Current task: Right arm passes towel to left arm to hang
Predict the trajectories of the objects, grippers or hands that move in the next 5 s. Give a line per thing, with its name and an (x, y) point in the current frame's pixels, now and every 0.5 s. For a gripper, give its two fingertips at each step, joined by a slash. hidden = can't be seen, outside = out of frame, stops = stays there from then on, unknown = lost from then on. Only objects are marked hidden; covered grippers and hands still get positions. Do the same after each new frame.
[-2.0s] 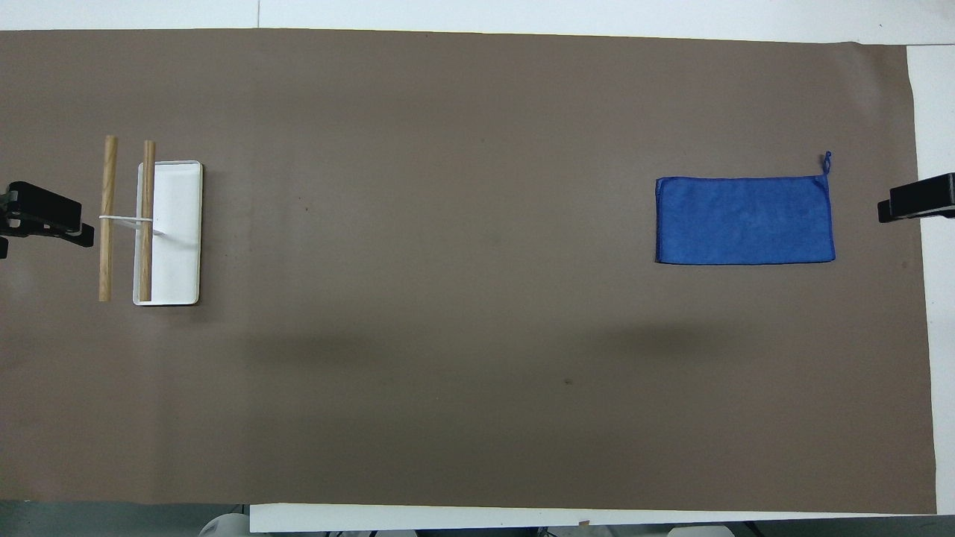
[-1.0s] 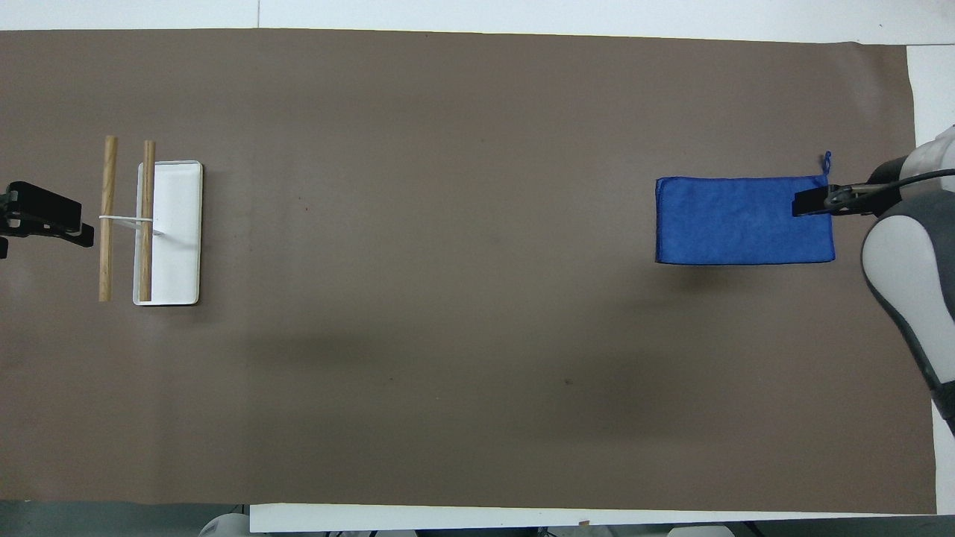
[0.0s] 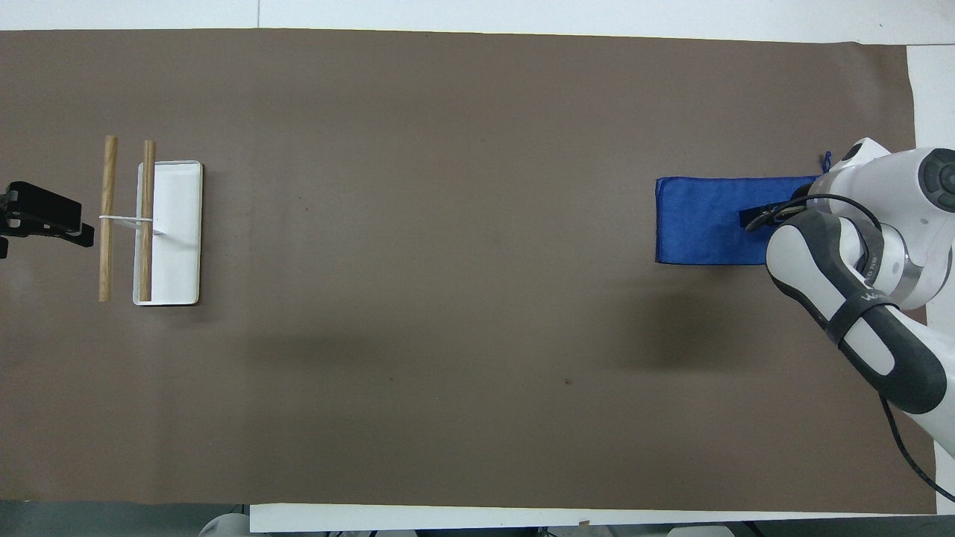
blue towel: (745, 221) (746, 221) (734, 222) (651, 233) (504, 247) (348, 237) (266, 240) (239, 249) stops
robot's left gripper: (83, 237)/(2, 248) (83, 237)/(2, 248) (83, 237)/(2, 248) (83, 237)/(2, 248) (80, 238)/outside (132, 220)/(83, 279) (164, 199)/(162, 275) (203, 201)/(208, 273) (220, 224)/(222, 251) (223, 237)/(223, 239) (222, 236)/(222, 237)
robot's right gripper: (792, 212)/(742, 218) (779, 214)/(748, 218) (755, 216)/(753, 216) (669, 223)/(667, 222) (513, 225)/(511, 223) (362, 208)/(362, 205) (294, 212)/(294, 209) (271, 219)/(271, 216) (268, 220)/(268, 216) (267, 219)/(267, 216) (267, 232)/(268, 199)

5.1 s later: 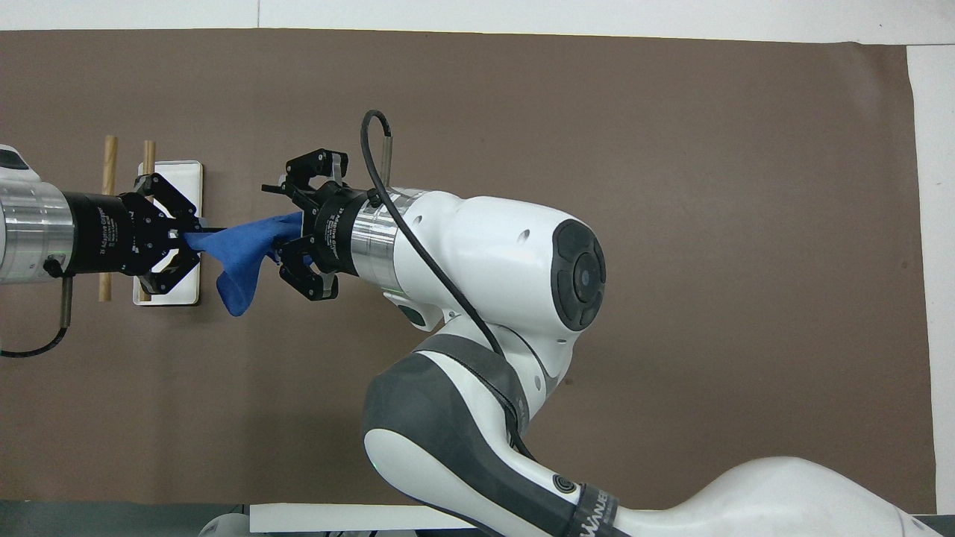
blue towel: (243, 255) (222, 223) (253, 241) (168, 204) (154, 191) (197, 186) (158, 196) (124, 194) (110, 195) (111, 201) (133, 202)
robot's left gripper: (221, 233)/(221, 235) (211, 210)/(211, 211) (201, 202)/(201, 204) (136, 176)/(136, 178) (99, 153)/(100, 154) (129, 152)/(131, 154) (94, 162)/(95, 163) (41, 154)/(43, 155) (6, 159)/(6, 160) (4, 189)/(4, 191) outside/(1, 215)
robot's right gripper: (268, 236)/(270, 190) (342, 231)/(309, 163) (526, 202)/(475, 172) (773, 211)/(709, 208) (890, 219)/(811, 214) (903, 219)/(824, 215) (913, 209)/(833, 205) (922, 208)/(841, 202) stops

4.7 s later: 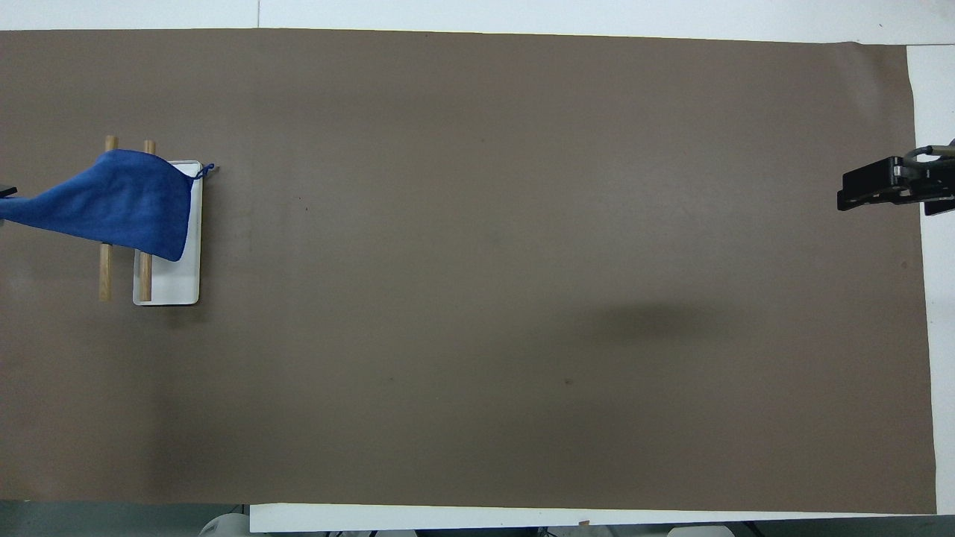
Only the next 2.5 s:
blue towel: (113, 203) (143, 201) stops
robot's left gripper: (3, 189)/(6, 201) outside outside (9, 199)/outside (71, 241)/outside (86, 244)/(4, 249)

